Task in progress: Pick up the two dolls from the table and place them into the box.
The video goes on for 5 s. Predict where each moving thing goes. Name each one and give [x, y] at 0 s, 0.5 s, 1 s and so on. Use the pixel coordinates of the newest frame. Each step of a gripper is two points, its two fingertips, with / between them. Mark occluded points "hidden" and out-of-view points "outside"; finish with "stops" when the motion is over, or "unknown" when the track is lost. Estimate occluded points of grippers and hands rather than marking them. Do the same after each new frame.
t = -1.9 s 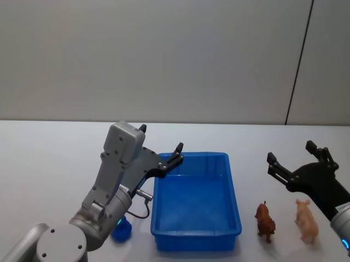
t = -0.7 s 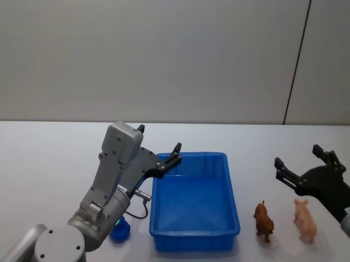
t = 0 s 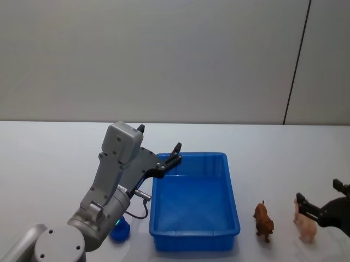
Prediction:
pink toy pig: [306, 221] [306, 221] [306, 221] [305, 221] [303, 217] [291, 209] [257, 211] [223, 212] [196, 218] [193, 224] [193, 224]
robot's right gripper: [297, 198]/[332, 184] [295, 213]/[327, 200] [289, 225]/[320, 212] [289, 230]/[315, 220] [296, 229]/[308, 224] [292, 215]/[305, 210] [268, 189]/[280, 183] [225, 187]/[236, 179] [193, 202]/[210, 187] [199, 197]/[227, 176] [230, 202]/[259, 183]

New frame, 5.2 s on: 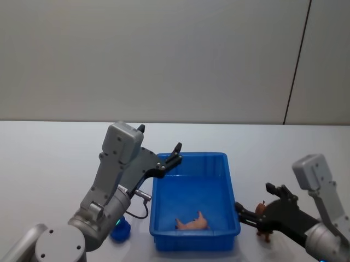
brown toy lion: [265, 222] [265, 222] [265, 222] [265, 221] [262, 207] [258, 184] [235, 173] [211, 190] [204, 213] stops
robot's left gripper: [142, 127]/[176, 143] [142, 127]/[176, 143] [142, 127]/[176, 143] [142, 127]/[176, 143] [142, 127]/[176, 143] [142, 127]/[176, 143] [142, 127]/[176, 143] [142, 127]/[176, 143] [142, 127]/[176, 143] [142, 127]/[176, 143] [133, 131]/[168, 149]
robot's right gripper: [236, 208]/[265, 189] [249, 222]/[278, 203] [256, 229]/[284, 212] [257, 231]/[277, 219] [260, 226]/[272, 219] [256, 199]/[269, 191] [227, 181]/[239, 172] [202, 190]/[220, 176] [206, 191]/[233, 172] [234, 192]/[261, 174] [244, 193]/[272, 175]

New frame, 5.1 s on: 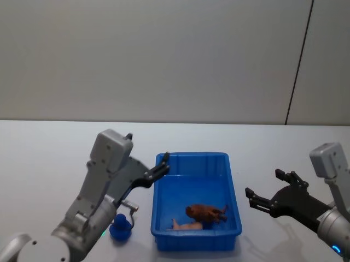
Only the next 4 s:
blue toy duck: [120, 229] [120, 229] [120, 229] [120, 229] [120, 229] [121, 229] [125, 215] [139, 182] [181, 198]
robot's left gripper: [128, 135]/[163, 152] [101, 170]/[136, 186] [91, 194]/[124, 210] [99, 202]/[129, 218] [107, 209]/[134, 225] [115, 217]/[135, 230] [123, 209]/[135, 218] [137, 169]/[146, 177] [172, 147]/[188, 163]

